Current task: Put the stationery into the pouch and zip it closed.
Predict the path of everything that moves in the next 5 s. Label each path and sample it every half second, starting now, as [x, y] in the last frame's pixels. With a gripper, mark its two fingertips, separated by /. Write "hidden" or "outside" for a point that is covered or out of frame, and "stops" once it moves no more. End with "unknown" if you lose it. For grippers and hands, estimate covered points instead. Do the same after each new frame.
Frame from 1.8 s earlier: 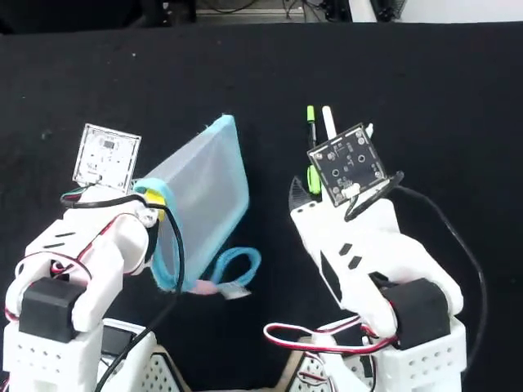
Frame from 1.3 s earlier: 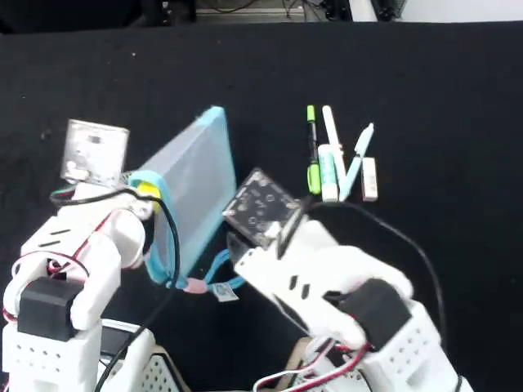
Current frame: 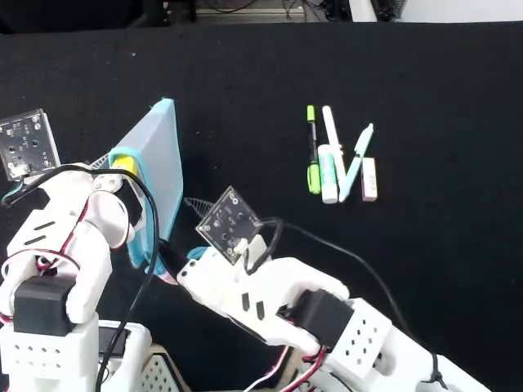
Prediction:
blue mesh zipper pouch: [152, 182] [153, 180] [155, 178] [162, 175] [168, 174] [175, 179] [195, 191] [203, 218] [204, 226] [202, 223] [201, 217]
left gripper: [130, 157]/[118, 151] [131, 156]/[118, 150] [132, 154]/[119, 149] [135, 156]/[124, 152] [150, 175]/[132, 170] [168, 203]/[136, 192] [175, 219]/[145, 202] [180, 239]/[157, 218] [176, 235]/[156, 219] [164, 226]/[149, 214] [156, 212]/[146, 202]
right gripper: [157, 238]/[184, 199] [160, 230]/[189, 194] [164, 223]/[194, 189] [179, 212]/[201, 190] [201, 204]/[208, 196] [208, 205]/[215, 198] [213, 213]/[220, 206] [211, 228]/[217, 221] [210, 234]/[215, 227] [206, 234]/[214, 224] [215, 232]/[235, 211]

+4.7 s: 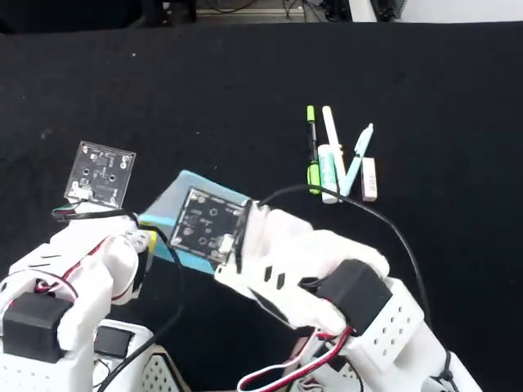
blue mesh zipper pouch: [201, 222] [200, 214] [200, 178] [188, 165] stops
white and green glue stick: [328, 174] [328, 174] [328, 174] [328, 174] hidden [328, 174] [328, 174] [327, 174] [326, 173] [323, 173] [346, 176]
left gripper: [159, 225]/[147, 213] [154, 204]/[145, 195] [150, 173]/[141, 166] [140, 169]/[132, 163] [145, 178]/[136, 170] stops
right gripper: [204, 234]/[213, 222] [221, 231]/[249, 204] [296, 181]/[322, 169] [314, 172]/[340, 164] [314, 162]/[341, 157] [317, 155]/[343, 153] [319, 155]/[344, 154] [320, 160]/[344, 161] [316, 159]/[338, 159] [313, 161]/[332, 160] [337, 165]/[355, 164]

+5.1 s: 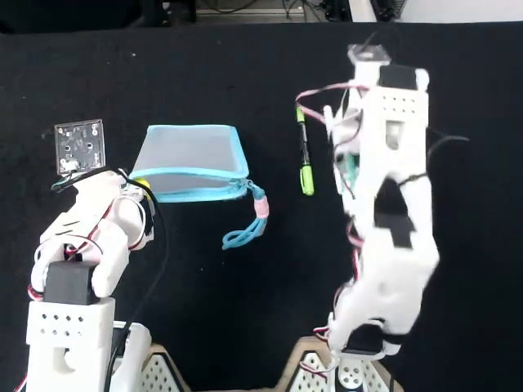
white and green glue stick: [352, 176] [327, 260] [308, 235] [288, 211] [269, 186] [195, 178] [186, 174] [188, 188] [179, 141] stops
right gripper: [342, 166]/[360, 165] [314, 247]/[331, 240] [295, 226]/[313, 216] [276, 205]/[296, 193] [257, 185]/[278, 169] [172, 171]/[192, 153] [162, 170]/[178, 151] [175, 194]/[186, 177] [185, 198]/[208, 166] [294, 141]/[330, 129] [296, 140]/[325, 135]

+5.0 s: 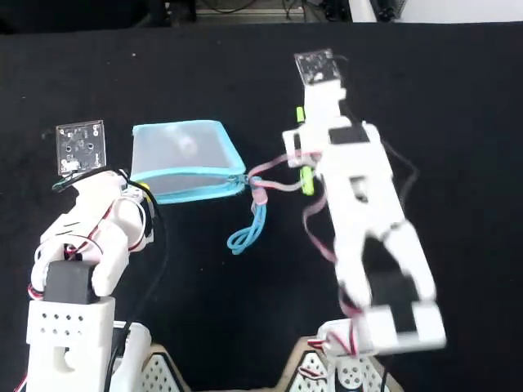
green and black highlighter: [304, 151] [304, 151] [306, 151] [317, 153] [317, 136] [302, 172] [310, 237] [315, 274] stops
right gripper: [296, 140]/[325, 135] [295, 134]/[318, 130] [297, 128]/[313, 126] [313, 127]/[323, 126] [314, 101]/[324, 101] [296, 129]/[307, 127] [303, 200]/[314, 198] [302, 237]/[313, 234] [299, 236]/[320, 231] [299, 227]/[316, 224] [300, 227]/[315, 224]

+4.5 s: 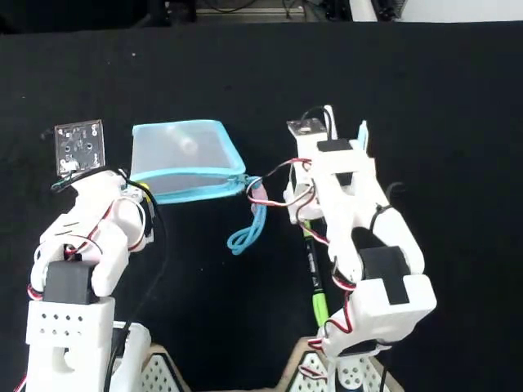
green and black highlighter: [315, 274] [315, 275] [316, 276] [328, 230] [263, 199] [241, 189] [219, 178] [203, 165] [191, 151] [184, 142] [184, 142]
right gripper: [299, 227]/[316, 224] [300, 227]/[315, 224] [302, 226]/[313, 224] [323, 176]/[336, 173] [264, 184]/[279, 169] [242, 175]/[256, 162] [220, 165]/[232, 155] [217, 169]/[230, 152] [226, 181]/[241, 153] [295, 167]/[312, 148] [347, 160]/[373, 158]

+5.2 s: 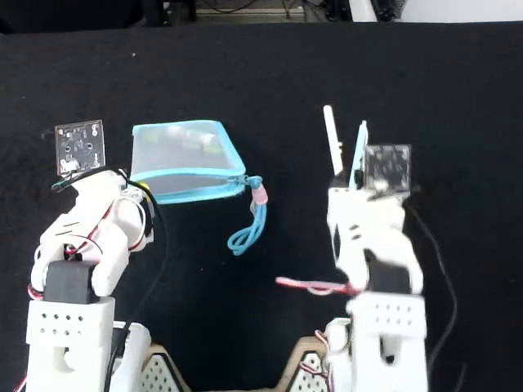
light blue pen: [356, 166] [356, 166] [356, 166] [354, 166] [354, 166] [354, 166] [353, 164] [351, 153] [357, 152] stops
white eraser: hidden [369, 179] [369, 179] [369, 180] [369, 192] [368, 212] [371, 220] [380, 223] [414, 239] hidden hidden
right gripper: [340, 170]/[372, 167] [368, 183]/[399, 188] [366, 174]/[393, 180] [362, 169]/[386, 174] [361, 180]/[379, 182] [360, 203]/[377, 201] [362, 210]/[379, 207] [373, 213]/[389, 213] [408, 227]/[424, 231] [418, 234]/[435, 240] [422, 239]/[439, 246]

